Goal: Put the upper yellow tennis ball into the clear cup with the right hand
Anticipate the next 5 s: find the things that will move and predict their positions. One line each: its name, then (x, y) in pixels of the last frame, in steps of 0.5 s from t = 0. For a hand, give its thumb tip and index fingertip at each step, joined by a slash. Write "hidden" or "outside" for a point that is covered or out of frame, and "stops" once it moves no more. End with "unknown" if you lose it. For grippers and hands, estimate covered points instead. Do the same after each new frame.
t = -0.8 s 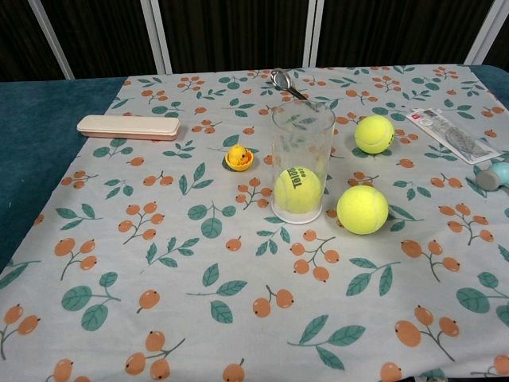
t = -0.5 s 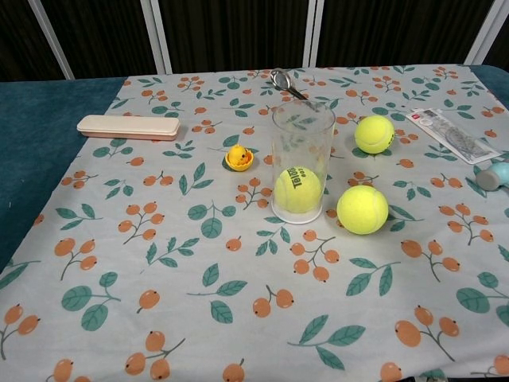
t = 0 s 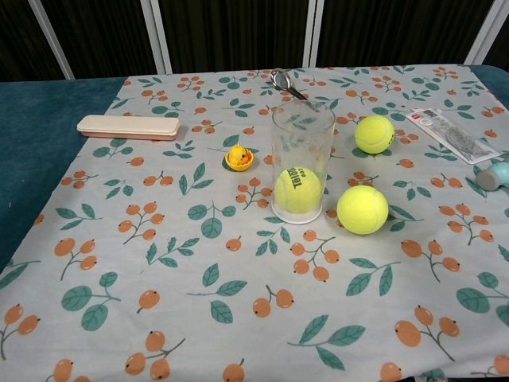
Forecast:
yellow tennis ball: (375, 135) (375, 135) (375, 135) (375, 135) (375, 135) (373, 140) (375, 125) (372, 70) (301, 71) (284, 90) (314, 155)
black and silver robot hand: outside outside (439, 85)/(425, 24) (411, 139)/(387, 82) (388, 155)/(366, 101) (376, 160)/(358, 120) (376, 143)/(360, 109) (373, 92)/(356, 46) (306, 96)/(282, 45) (289, 115)/(262, 65) (303, 121)/(259, 49)

